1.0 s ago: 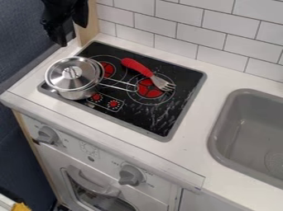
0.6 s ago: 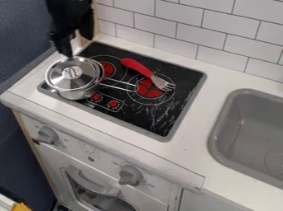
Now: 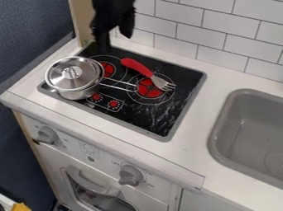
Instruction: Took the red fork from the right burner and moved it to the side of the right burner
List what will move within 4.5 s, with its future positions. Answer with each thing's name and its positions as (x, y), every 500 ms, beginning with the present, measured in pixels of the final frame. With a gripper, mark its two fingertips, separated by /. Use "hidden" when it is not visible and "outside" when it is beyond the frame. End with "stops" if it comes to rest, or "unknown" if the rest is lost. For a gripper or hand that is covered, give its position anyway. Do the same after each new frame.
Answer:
red-handled fork: (148, 74) (148, 74) (148, 74) (152, 72) (151, 66) (153, 58) (159, 74) (163, 93) (165, 107) (167, 108)
black robot gripper: (106, 53)/(129, 37) (121, 67)/(143, 55) (128, 76)/(149, 68) (134, 73)/(146, 65) (134, 66)/(147, 58) (140, 56)/(156, 52) (150, 70)/(166, 69) (157, 87)/(174, 89) (160, 98)/(179, 101) (161, 100)/(181, 103)

